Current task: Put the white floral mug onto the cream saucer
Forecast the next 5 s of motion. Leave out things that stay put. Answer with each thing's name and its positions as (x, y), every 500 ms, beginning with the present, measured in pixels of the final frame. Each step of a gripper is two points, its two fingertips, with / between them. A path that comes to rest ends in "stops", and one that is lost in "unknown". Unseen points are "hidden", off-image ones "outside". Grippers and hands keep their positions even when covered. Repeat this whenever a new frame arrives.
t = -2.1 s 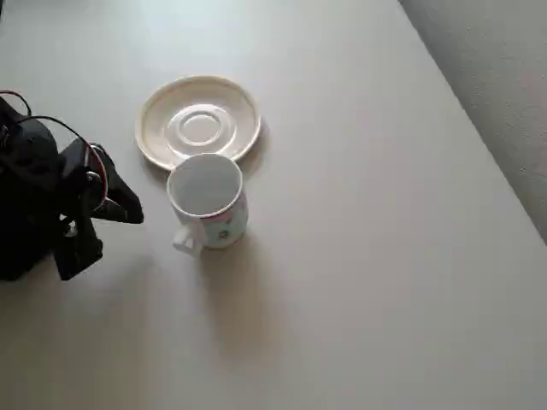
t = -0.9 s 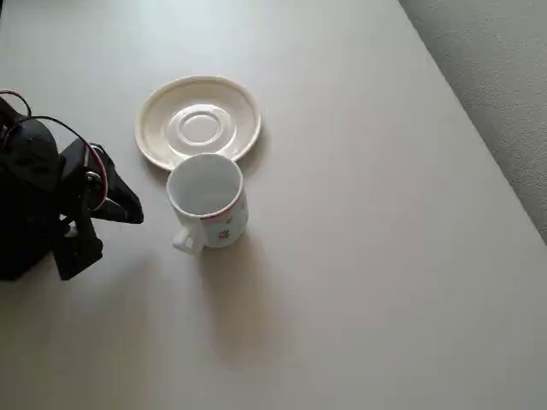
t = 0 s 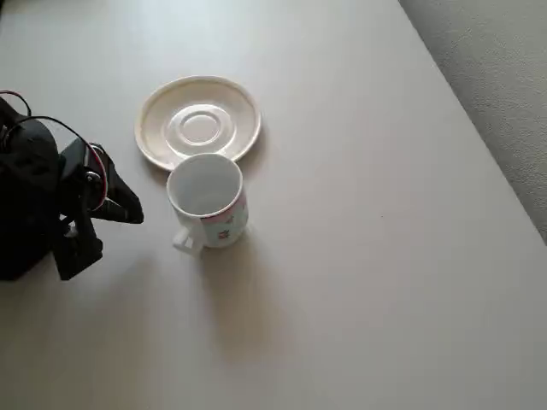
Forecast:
white floral mug: (208, 202) (208, 202) (208, 202) (208, 202) (208, 202) (201, 183) (192, 158) (183, 118) (182, 102) (188, 108) (191, 113)
black robot gripper: (142, 219)/(139, 222) (143, 225)/(139, 229) (148, 167)/(127, 187) (188, 190)/(162, 204) (202, 211)/(177, 221) (189, 195)/(171, 202) (172, 169)/(161, 174) (163, 128)/(156, 132) (168, 110)/(160, 116) (175, 116)/(167, 122) (177, 119)/(169, 125)

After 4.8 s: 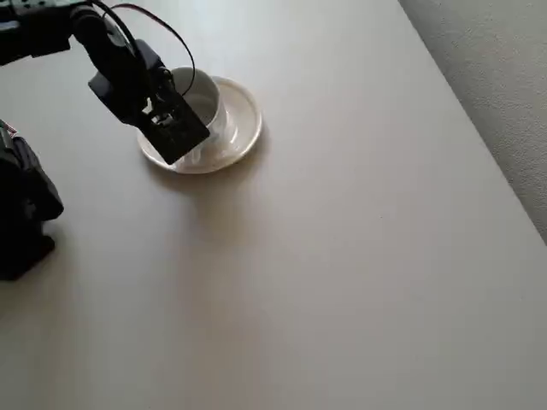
white floral mug: (191, 113) (191, 113) (188, 106) (186, 99) (184, 91) (187, 90) stops
black robot gripper: (178, 120)/(170, 126) (175, 116)/(168, 122) (174, 109)/(166, 116) (173, 102)/(164, 110) (172, 96)/(162, 103) (185, 96)/(168, 111) (192, 97)/(171, 114) (185, 82)/(163, 102) (173, 163)/(157, 175) (144, 214)/(138, 220) (142, 222)/(137, 227)

